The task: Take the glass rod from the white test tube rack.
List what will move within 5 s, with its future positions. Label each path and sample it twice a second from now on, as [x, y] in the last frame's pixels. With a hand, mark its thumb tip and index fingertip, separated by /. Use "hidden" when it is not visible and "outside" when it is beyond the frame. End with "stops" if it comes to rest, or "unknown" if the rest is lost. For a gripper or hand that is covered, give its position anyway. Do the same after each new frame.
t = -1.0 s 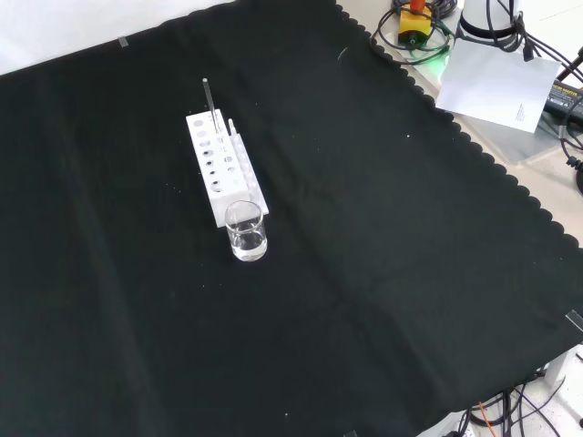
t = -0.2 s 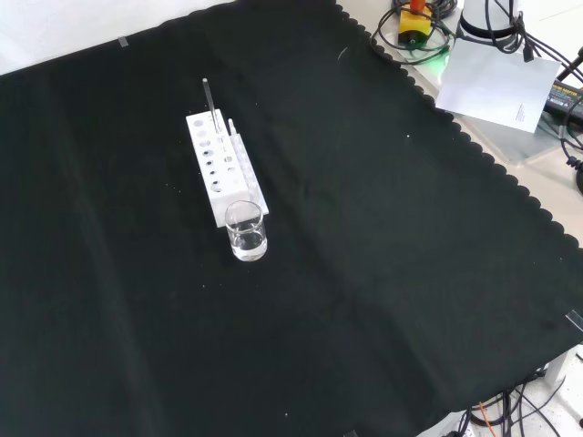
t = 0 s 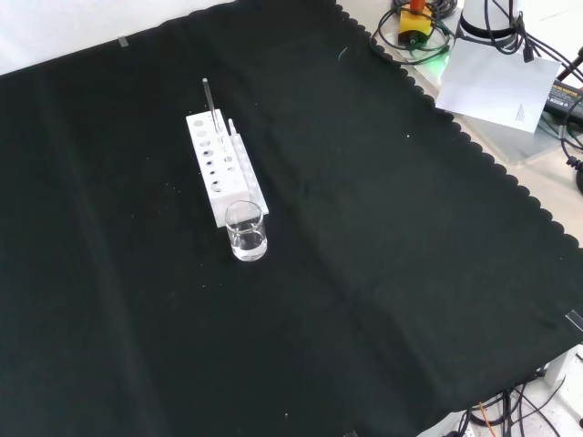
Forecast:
white five-fingered robot hand: outside outside outside [202, 27]/[137, 7] [200, 49]/[135, 31] [204, 72]/[143, 60] [213, 84]/[154, 76] [217, 88]/[160, 83] [214, 87]/[166, 88] [215, 90]/[173, 93] [216, 91]/[184, 96]

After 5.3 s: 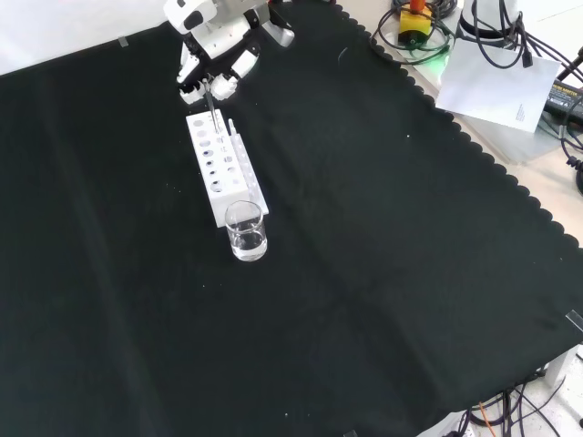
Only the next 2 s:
clear glass rod: [217, 128] [218, 128] [218, 127] [218, 104] [216, 75]
white five-fingered robot hand: [217, 92]/[190, 97] [218, 92]/[199, 98] [220, 91]/[207, 98] [222, 67]/[208, 73] [223, 37]/[208, 41]

